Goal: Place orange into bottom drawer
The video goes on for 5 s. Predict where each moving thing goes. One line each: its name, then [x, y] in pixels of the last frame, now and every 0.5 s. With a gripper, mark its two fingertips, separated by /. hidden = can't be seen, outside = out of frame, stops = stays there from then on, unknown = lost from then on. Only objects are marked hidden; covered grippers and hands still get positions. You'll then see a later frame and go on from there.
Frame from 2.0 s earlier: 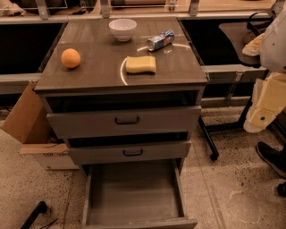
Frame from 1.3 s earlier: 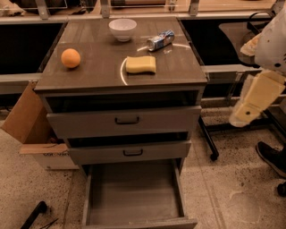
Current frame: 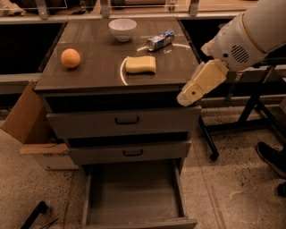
robot gripper with yellow fingers: [182, 102]/[183, 94] [152, 87]/[153, 80] [131, 78]/[132, 72] [113, 72]/[114, 67] [94, 71]/[94, 66] [79, 70]/[79, 65] [70, 72]/[71, 65] [65, 71]/[67, 64] [61, 72]/[63, 65] [58, 73]/[60, 66] [56, 74]/[58, 66]

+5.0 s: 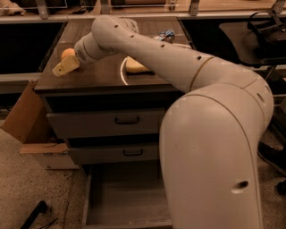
orange: [71, 58] [71, 58] [71, 58] [67, 60] [68, 58] [70, 58] [67, 61] [67, 68] [70, 84] [77, 102] [81, 113]
robot gripper with yellow fingers: [56, 74]/[58, 66] [53, 72]/[54, 65] [51, 70]/[53, 63] [56, 65]/[60, 56] [58, 64]/[62, 54] [60, 66]/[64, 55] [57, 71]/[62, 57] [59, 78]/[63, 63] [63, 96]/[68, 76] [71, 115]/[76, 94] [75, 127]/[80, 105]

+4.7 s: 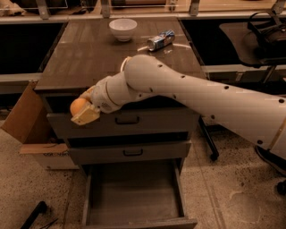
orange: [80, 108] [81, 116] [83, 123] [88, 135] [93, 146] [98, 157] [99, 169] [103, 172] [109, 179] [113, 185] [115, 192]
robot gripper with yellow fingers: [74, 122]/[79, 100] [75, 129]/[80, 107] [76, 136]/[81, 115] [82, 147]/[87, 125] [88, 158]/[92, 136] [92, 169]/[96, 147] [93, 180]/[98, 159] [97, 183]/[101, 162] [103, 189]/[108, 170] [108, 195]/[112, 176] [110, 201]/[114, 183]

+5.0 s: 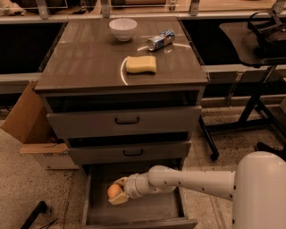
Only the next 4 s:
orange: [115, 192] [115, 192] [118, 192] [122, 192] [125, 192] [127, 191] [126, 191] [126, 190] [127, 189]
robot gripper with yellow fingers: [110, 201]/[114, 183] [110, 201]/[114, 183] [114, 201]/[117, 183] [118, 200]/[120, 183] [122, 200]/[124, 184] [123, 200]/[125, 184] [122, 199]/[125, 184] [122, 198]/[125, 183] [123, 196]/[127, 182]

